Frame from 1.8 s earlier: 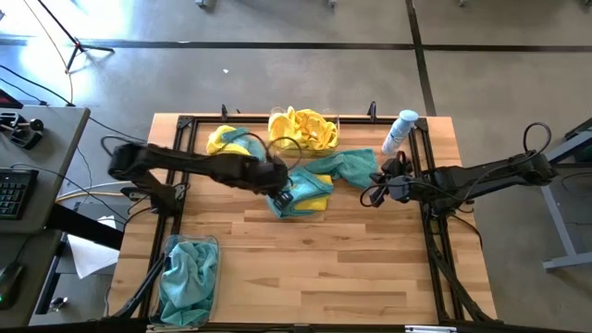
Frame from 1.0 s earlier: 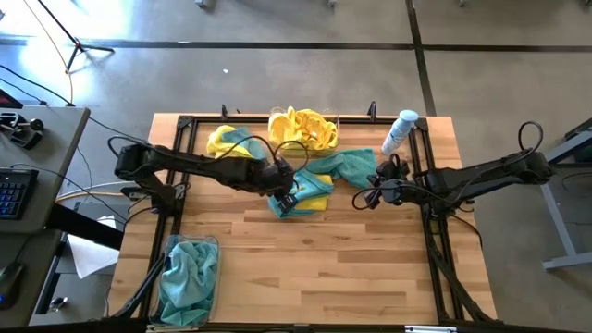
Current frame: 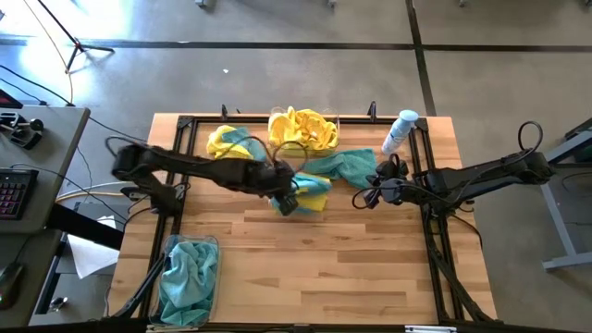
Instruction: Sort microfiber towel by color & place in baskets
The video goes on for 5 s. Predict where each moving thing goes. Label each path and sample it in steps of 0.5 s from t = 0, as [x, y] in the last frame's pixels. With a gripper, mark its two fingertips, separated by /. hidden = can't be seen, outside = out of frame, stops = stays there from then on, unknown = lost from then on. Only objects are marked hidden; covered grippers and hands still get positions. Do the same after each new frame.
teal microfiber towel: [298, 190] [270, 173] [249, 202] [212, 244] [192, 269] [181, 285] [188, 286] stops
robot's left gripper: [291, 190]/[291, 190] [276, 170]/[276, 170] [244, 190]/[244, 190] [210, 234]/[210, 234] [161, 281]/[161, 281] [155, 293]/[155, 293] [184, 275]/[184, 275] [194, 279]/[194, 279] [193, 278]/[194, 284] [180, 282]/[182, 288] [181, 275]/[183, 280]
robot's right gripper: [366, 177]/[366, 177] [361, 177]/[361, 177] [347, 180]/[347, 180] [318, 206]/[318, 206] [295, 220]/[295, 220] stops

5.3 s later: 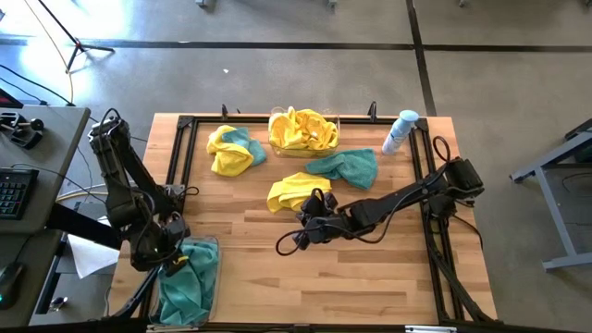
yellow microfiber towel: [299, 192] [299, 192] [299, 192] [299, 192] [299, 192] [299, 192] [299, 192] [297, 192] [296, 192] [293, 178] [289, 160]
robot's left gripper: [179, 258]/[181, 264] [181, 261]/[183, 266] [198, 255]/[200, 261] [199, 259]/[201, 265] [185, 256]/[187, 263] [193, 248]/[196, 255] [226, 225]/[229, 232] [252, 204]/[254, 208] [254, 189]/[256, 193] [252, 186]/[254, 189] [245, 183]/[247, 188]
robot's right gripper: [296, 216]/[296, 216] [296, 213]/[296, 213] [296, 213]/[296, 213] [296, 213]/[296, 213] [296, 213]/[296, 213] [296, 213]/[296, 213] [312, 215]/[312, 215] [331, 205]/[334, 198] [304, 203]/[303, 189] [303, 203]/[304, 191] [301, 197]/[301, 195]

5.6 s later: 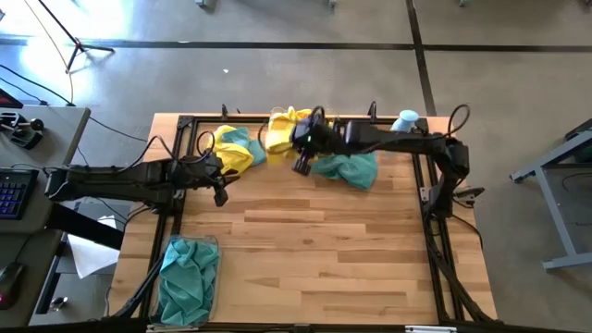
yellow microfiber towel: [285, 139] [290, 136] [296, 132] [299, 130] stops
robot's left gripper: [238, 174]/[240, 178] [238, 173]/[240, 177] [240, 168]/[242, 171] [240, 168]/[242, 171] [240, 168]/[242, 171] [240, 168]/[242, 171] [240, 167]/[242, 171] [239, 165]/[241, 168] [239, 164]/[243, 171] [231, 143]/[239, 148] [227, 153]/[236, 154]
robot's right gripper: [295, 146]/[295, 146] [310, 120]/[310, 120] [312, 133]/[312, 133] [310, 147]/[311, 145] [309, 139]/[313, 134] [312, 133]/[316, 128] [315, 131]/[317, 128] [305, 156]/[306, 156] [330, 174]/[330, 174] [350, 184]/[350, 184] [353, 186]/[353, 186]

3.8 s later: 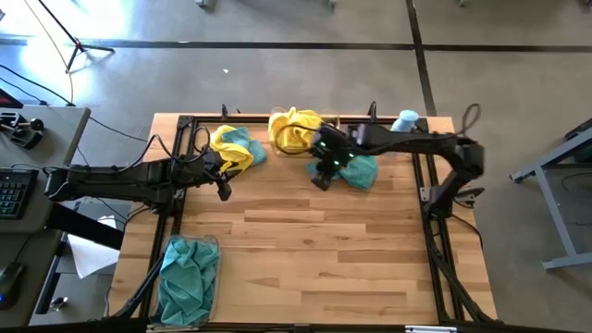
yellow microfiber towel: [228, 153] [228, 153] [228, 153] [229, 153] [231, 154] [232, 150] [227, 136] [238, 141] [267, 158] [293, 169] [302, 162]
teal microfiber towel: [244, 145] [244, 145] [244, 145] [245, 147] [246, 149] [251, 154] [242, 163] [244, 164] [247, 161] stops
robot's left gripper: [239, 165]/[242, 170] [237, 154]/[244, 161] [230, 148]/[239, 151] [228, 155]/[237, 156] [233, 159]/[234, 159] [236, 151]/[237, 152] [226, 132]/[226, 132] [227, 118]/[227, 118] [262, 142]/[262, 142] [291, 153]/[291, 153] [302, 142]/[302, 142]
robot's right gripper: [314, 173]/[314, 173] [345, 179]/[345, 179] [353, 186]/[353, 186] [353, 186]/[353, 186] [353, 186]/[353, 186] [353, 186]/[353, 186] [349, 182]/[349, 182] [346, 179]/[346, 179] [334, 155]/[334, 155] [313, 149]/[315, 139] [297, 166]/[298, 151]

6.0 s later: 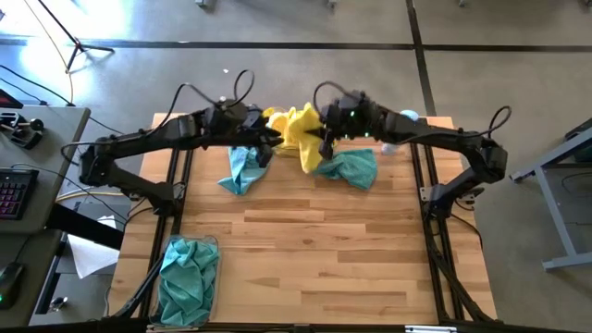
yellow microfiber towel: [306, 135] [302, 129] [299, 125] [302, 131] stops
robot's left gripper: [283, 135]/[285, 140] [249, 138]/[251, 142] [228, 138]/[230, 143] [228, 140]/[230, 145] [228, 141]/[230, 146] [227, 143]/[229, 148] [227, 143]/[229, 148] [226, 142]/[229, 147] [226, 142]/[229, 147] [226, 142]/[229, 147] [240, 148]/[242, 152]
robot's right gripper: [307, 134]/[307, 133] [292, 97]/[292, 97] [311, 122]/[312, 122] [306, 138]/[306, 137] [307, 141]/[310, 138] [312, 130]/[320, 124] [316, 123]/[322, 119] [316, 139]/[316, 138] [314, 138]/[315, 138] [318, 129]/[325, 125] [343, 133]/[346, 131]

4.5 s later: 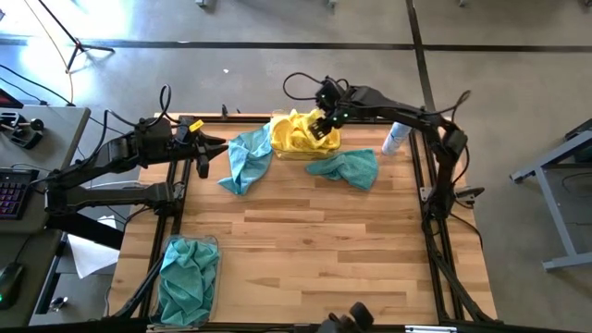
teal microfiber towel: [247, 159] [247, 159] [247, 159] [247, 161] [248, 172] [250, 189] [235, 207] [215, 249] [185, 287] [195, 277] [175, 275]
robot's left gripper: [226, 142]/[229, 147] [240, 148]/[242, 152] [253, 150]/[258, 152] [250, 163]/[255, 164] [252, 178]/[254, 179] [249, 187]/[249, 187] [236, 199]/[236, 199] [206, 241]/[206, 241] [148, 289]/[148, 289] [167, 277]/[167, 277] [132, 263]/[132, 263]
robot's right gripper: [318, 129]/[325, 125] [343, 133]/[346, 131] [363, 157]/[363, 157] [367, 166]/[367, 165] [366, 166]/[366, 166] [366, 166]/[366, 166] [359, 159]/[360, 159] [356, 165]/[356, 165] [344, 178]/[344, 178] [337, 179]/[337, 179] [336, 181]/[336, 181]

